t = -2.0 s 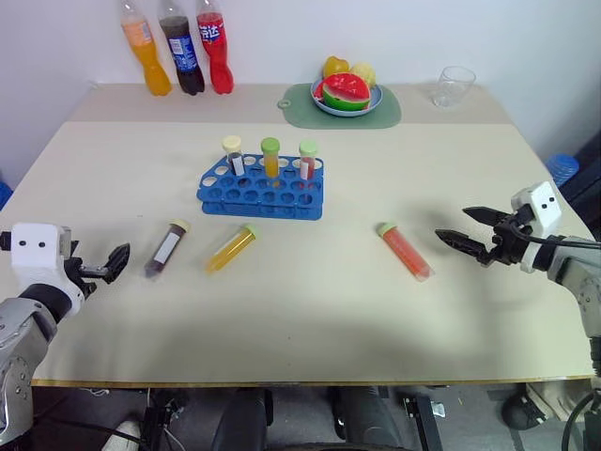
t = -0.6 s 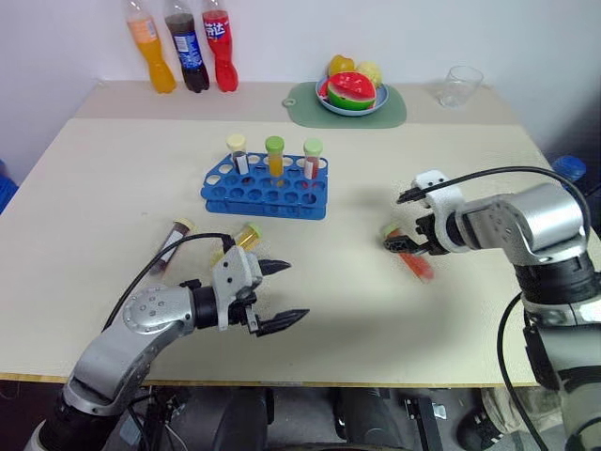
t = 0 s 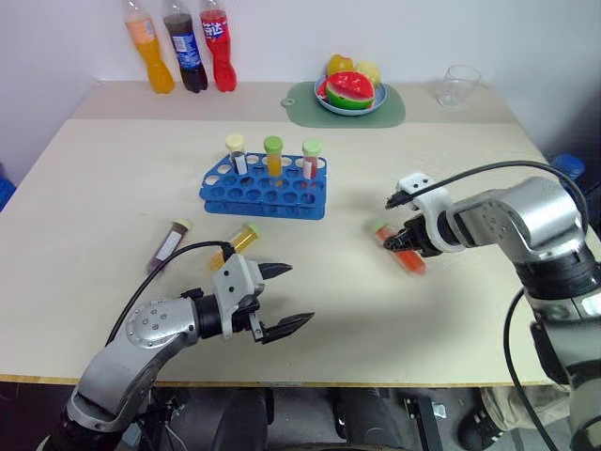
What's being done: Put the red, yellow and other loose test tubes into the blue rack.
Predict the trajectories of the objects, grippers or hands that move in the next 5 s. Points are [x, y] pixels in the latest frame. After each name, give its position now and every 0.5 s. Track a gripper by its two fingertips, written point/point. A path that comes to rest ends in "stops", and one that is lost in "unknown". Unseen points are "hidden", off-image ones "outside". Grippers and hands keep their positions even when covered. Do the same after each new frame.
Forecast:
red test tube with green cap: [399, 248] [302, 170] [297, 172] [292, 175] [291, 178] [296, 188] [296, 188] [300, 187] [303, 187] [309, 188] [308, 188]
yellow test tube with green cap: [234, 247] [231, 247] [228, 247] [226, 248] [225, 248] [226, 249] [225, 248] [224, 236] [233, 202] [267, 152] [276, 165]
left gripper: [293, 268]/[315, 313] [210, 207]/[245, 228] [210, 211]/[245, 232] [209, 216]/[245, 236] [207, 213]/[244, 235] [203, 203]/[238, 224] [209, 236]/[232, 250] [216, 232]/[231, 246] [227, 200]/[241, 211] [256, 153]/[277, 153] [266, 169]/[286, 170]
right gripper: [383, 245]/[398, 234] [289, 163]/[312, 155] [285, 166]/[306, 159] [281, 169]/[301, 163] [280, 170]/[304, 161] [285, 182]/[320, 154] [286, 249]/[306, 203] [283, 271]/[299, 223] [282, 267]/[301, 223] [281, 253]/[303, 216] [286, 251]/[311, 216]

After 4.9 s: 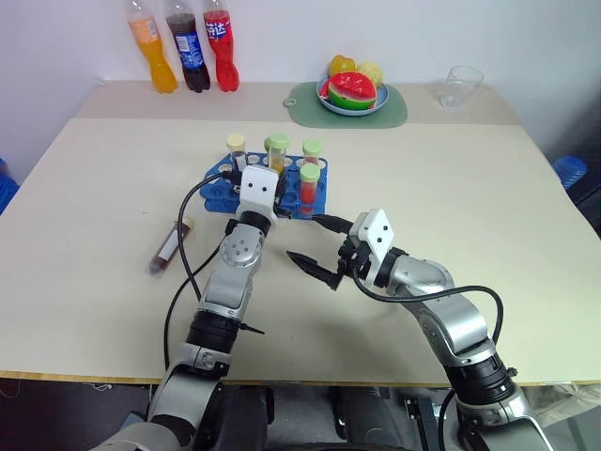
yellow test tube with green cap: [276, 165] [277, 165] [271, 179] [269, 185] stops
dark test tube with cream cap: [172, 245] [172, 245] [170, 246] hidden [168, 247] [172, 226] [190, 170] [227, 147] [233, 161] [230, 177] [231, 181]
left gripper: [266, 169]/[285, 170] [267, 170]/[286, 171] [253, 169]/[291, 178] [198, 137]/[249, 148] [167, 196]/[199, 204] [170, 212]/[190, 219] [183, 162]/[205, 165] [215, 142]/[237, 141] [222, 154]/[242, 152] [212, 171]/[249, 171] [164, 178]/[210, 192]
right gripper: [286, 251]/[311, 216] [286, 251]/[311, 216] [286, 251]/[310, 215] [287, 249]/[313, 215] [282, 250]/[307, 215] [280, 251]/[304, 214] [281, 250]/[305, 214] [282, 249]/[307, 215] [285, 251]/[309, 217] [285, 251]/[310, 218] [343, 229]/[369, 198]

